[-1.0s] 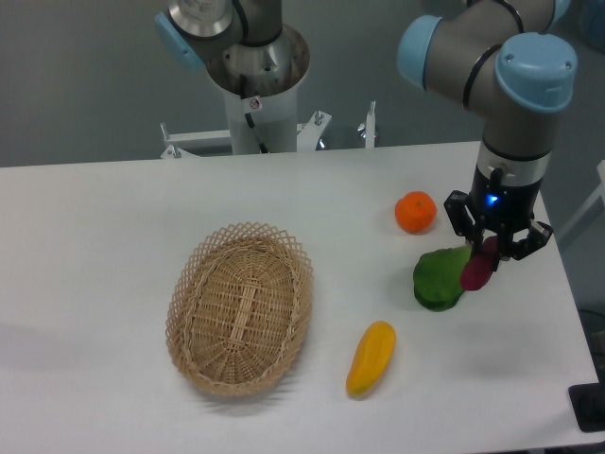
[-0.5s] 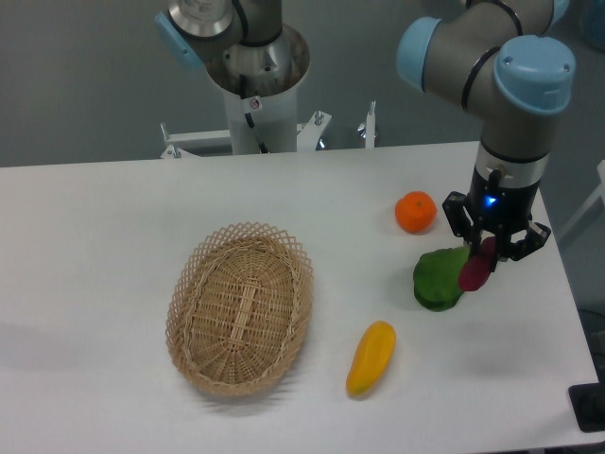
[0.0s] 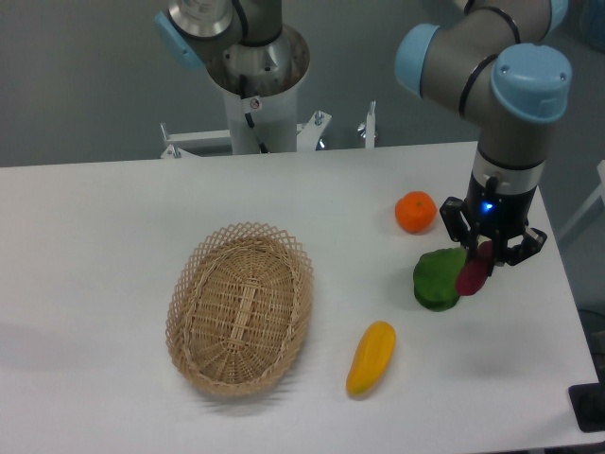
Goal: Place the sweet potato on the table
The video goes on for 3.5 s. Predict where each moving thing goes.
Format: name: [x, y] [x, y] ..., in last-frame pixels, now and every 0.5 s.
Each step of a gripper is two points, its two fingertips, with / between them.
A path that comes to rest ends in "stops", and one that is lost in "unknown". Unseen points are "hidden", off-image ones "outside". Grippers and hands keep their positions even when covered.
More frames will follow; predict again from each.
purple sweet potato: [475, 269] [473, 305] [465, 367] [440, 358] [433, 354] stops
gripper: [478, 273]/[465, 266] [476, 303]/[461, 299] [468, 369]/[454, 367] [440, 361]/[429, 356] [435, 357]/[424, 351] [465, 359]/[415, 338] [512, 360]/[451, 346] [536, 292]/[474, 270]

